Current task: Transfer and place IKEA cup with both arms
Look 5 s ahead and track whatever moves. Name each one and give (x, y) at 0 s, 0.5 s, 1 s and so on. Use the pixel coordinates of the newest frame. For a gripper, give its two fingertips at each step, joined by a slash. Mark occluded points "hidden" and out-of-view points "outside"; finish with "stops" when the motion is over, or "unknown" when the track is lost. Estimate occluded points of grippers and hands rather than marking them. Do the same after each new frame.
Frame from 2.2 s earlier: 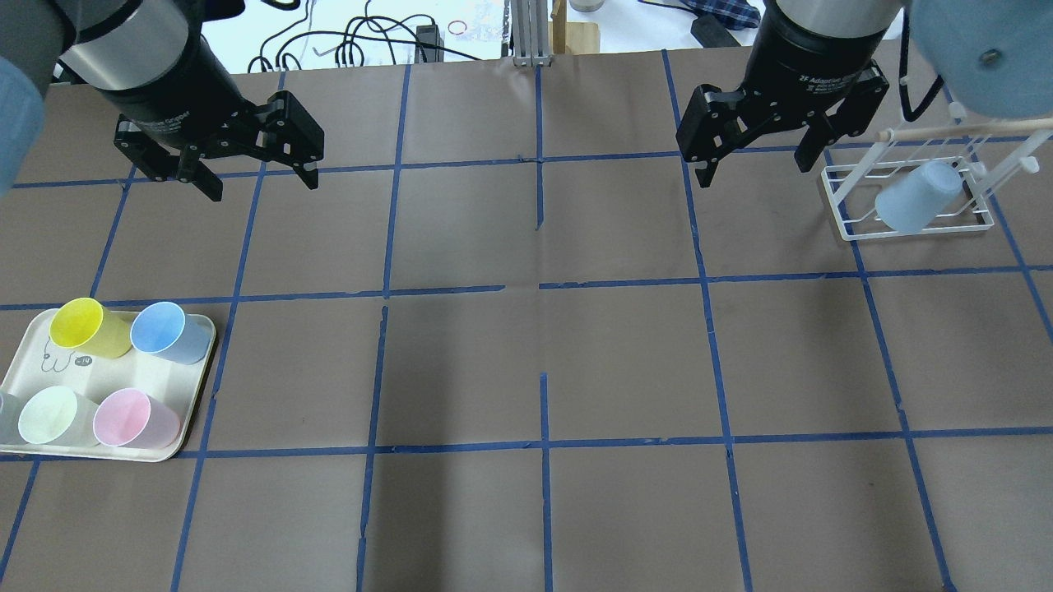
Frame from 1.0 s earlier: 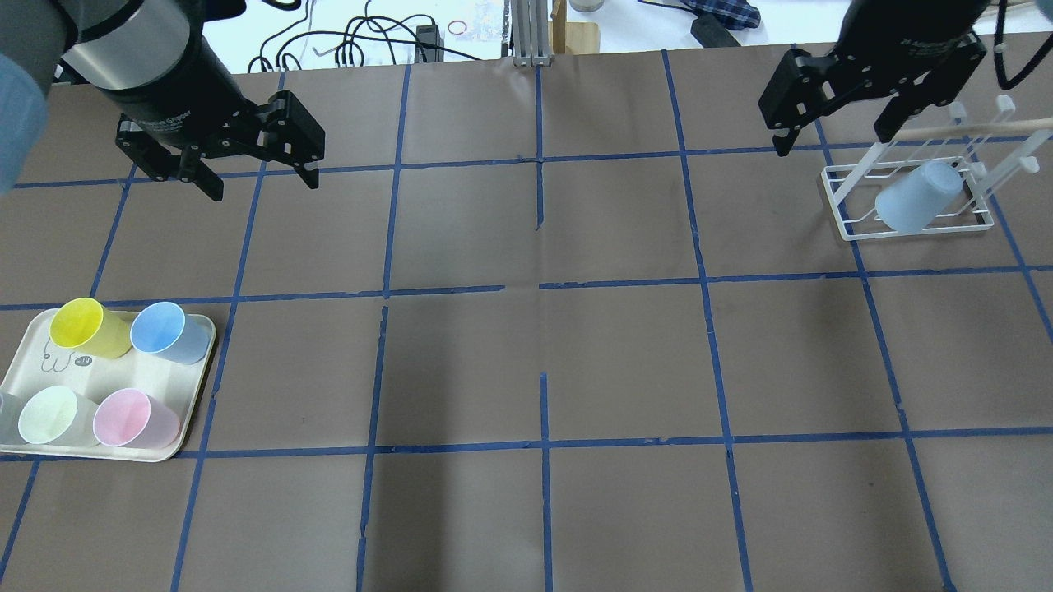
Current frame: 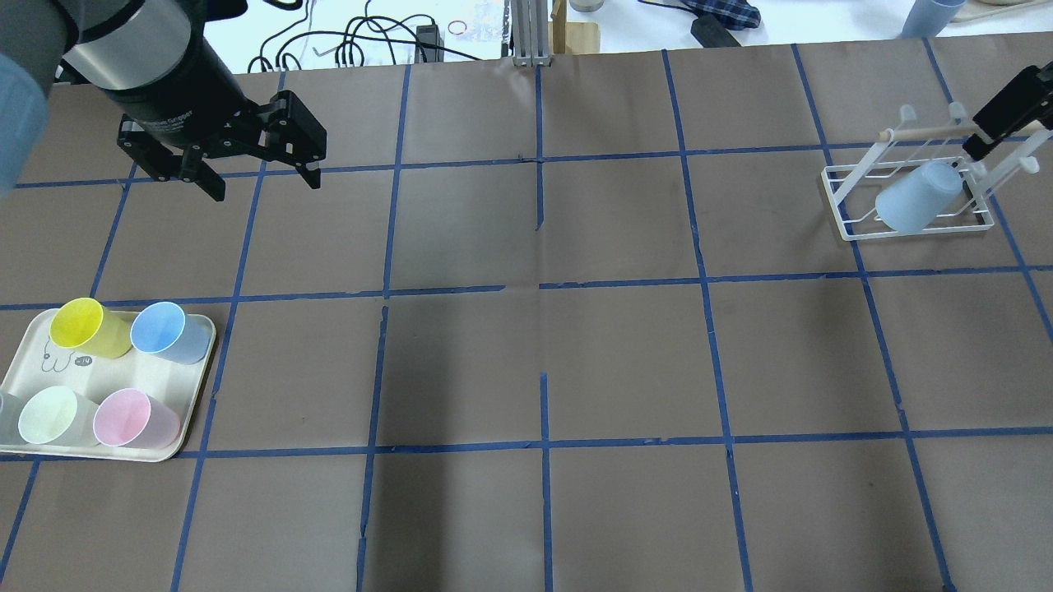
light blue cup: (918, 196) (918, 196) (918, 196) (918, 196) (917, 196) (916, 196) (913, 194) (942, 168) (951, 151) (905, 162) (836, 173)
robot's left gripper: (227, 193)/(315, 182) (228, 194)/(315, 182) (228, 194)/(315, 183) (230, 197)/(317, 186) (231, 200)/(318, 188) (230, 200)/(317, 188) (228, 195)/(316, 183) (231, 192)/(318, 179) (240, 191)/(327, 176) (274, 201)/(355, 180) (352, 234)/(411, 196)
robot's right gripper: (975, 151)/(1044, 123) (961, 166)/(999, 126) (941, 195)/(969, 152) (931, 203)/(957, 162) (925, 207)/(950, 166) (922, 208)/(946, 170) (925, 203)/(943, 175) (949, 177)/(969, 147) (985, 152)/(1008, 118) (922, 160)/(944, 139) (838, 163)/(849, 173)

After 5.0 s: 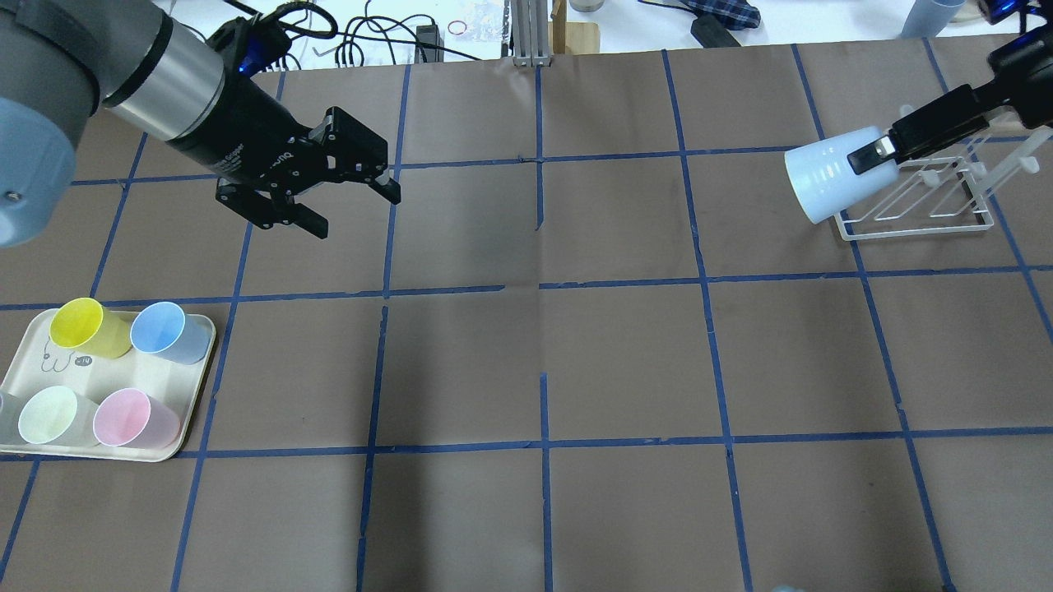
light blue cup: (839, 173) (793, 172) (762, 147) (709, 130) (644, 127) (633, 130) stops
robot's left gripper: (346, 233)/(407, 197) (439, 240)/(464, 183) (523, 245)/(526, 179) (573, 247)/(575, 180) (605, 241)/(612, 172) (595, 217)/(599, 139) (593, 214)/(597, 136) (600, 209)/(606, 142) (610, 194)/(613, 155) (612, 176)/(613, 169) (611, 171)/(611, 167)
robot's right gripper: (841, 164)/(853, 171) (803, 142)/(800, 182) (788, 123)/(774, 176) (740, 109)/(723, 164) (661, 104)/(652, 159) (650, 110)/(642, 164) (650, 111)/(642, 165) (650, 111)/(642, 165) (650, 110)/(642, 164) (649, 112)/(641, 168) (656, 108)/(645, 181)

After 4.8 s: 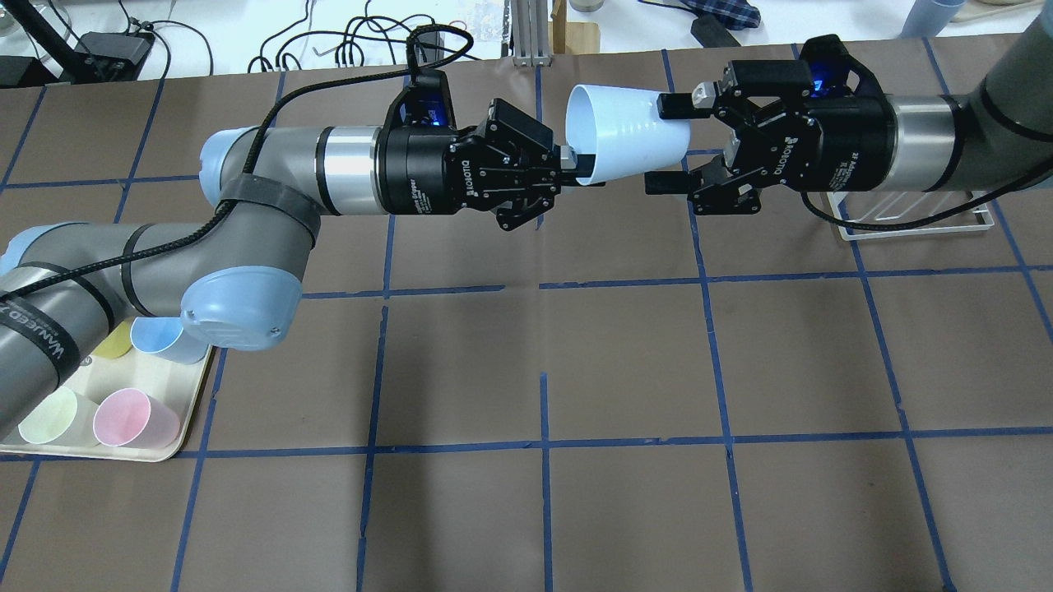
light blue cup: (625, 133) (624, 135) (620, 134) (569, 116) (468, 117) (393, 178) (346, 199) (298, 220) (236, 240) (137, 257) (49, 289)
robot's left gripper: (611, 172)/(612, 168) (610, 171)/(611, 168) (596, 164)/(596, 160) (516, 132)/(516, 129) (435, 167)/(435, 164) (370, 208)/(371, 206) (309, 242)/(311, 240) (263, 247)/(266, 246) (196, 250)/(199, 249) (118, 258)/(121, 258) outside
robot's right gripper: (654, 111)/(643, 178) (662, 98)/(649, 178) (670, 77)/(656, 164) (670, 76)/(657, 163) (669, 77)/(656, 164) (668, 83)/(656, 166) (672, 122)/(669, 190) (688, 174)/(703, 225) (725, 213)/(761, 247) (776, 234)/(835, 247) (777, 210)/(856, 207)

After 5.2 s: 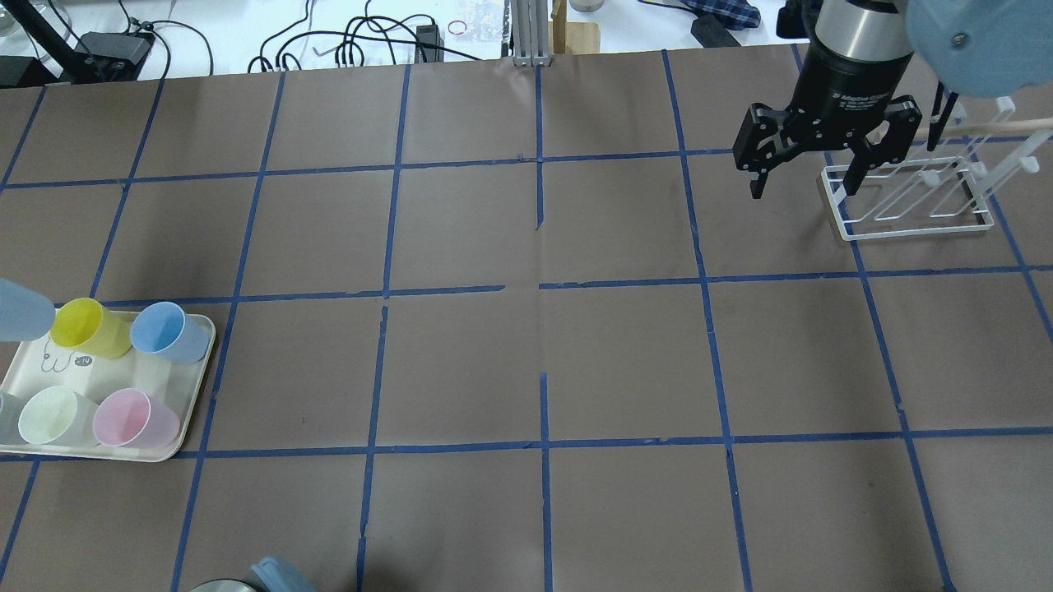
light blue cup: (10, 309) (4, 314) (3, 318) (9, 324) (16, 326) (23, 327) stops
robot's left gripper: outside outside outside outside outside outside outside (17, 208)/(77, 210) (136, 234)/(212, 231) (209, 244)/(290, 237) (245, 210)/(328, 203)
robot's right gripper: (761, 193)/(847, 190) (747, 142)/(839, 142) (736, 123)/(828, 125) (737, 119)/(828, 122) (737, 140)/(830, 142) (741, 159)/(835, 157) stops

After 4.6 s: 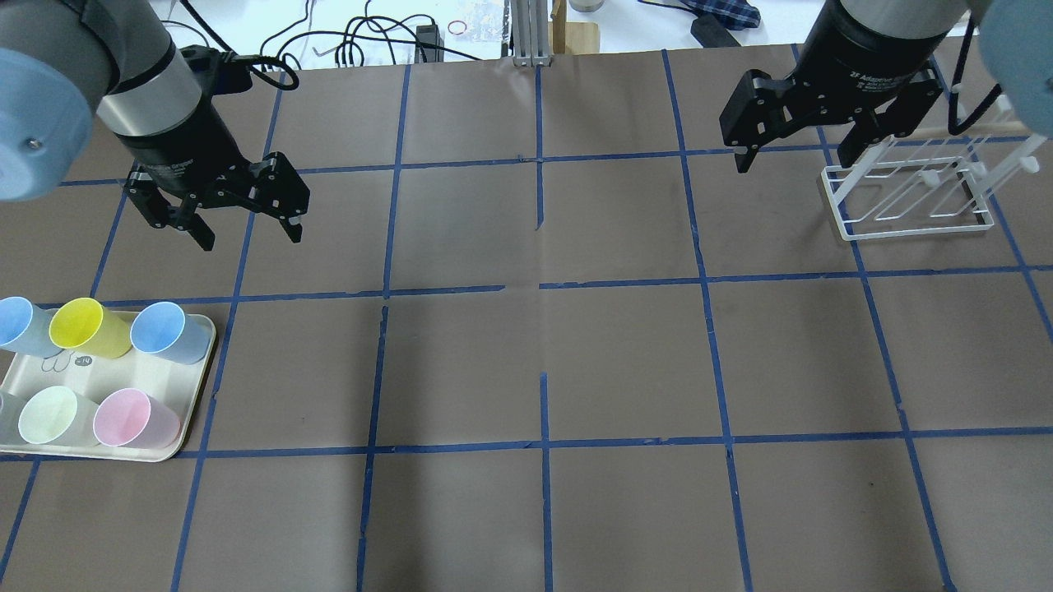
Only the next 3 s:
robot's left gripper: (213, 244)/(294, 237) (246, 204)/(330, 197) (250, 186)/(337, 182) (244, 177)/(332, 172) (243, 180)/(331, 175) (233, 181)/(323, 175) (221, 188)/(311, 180)

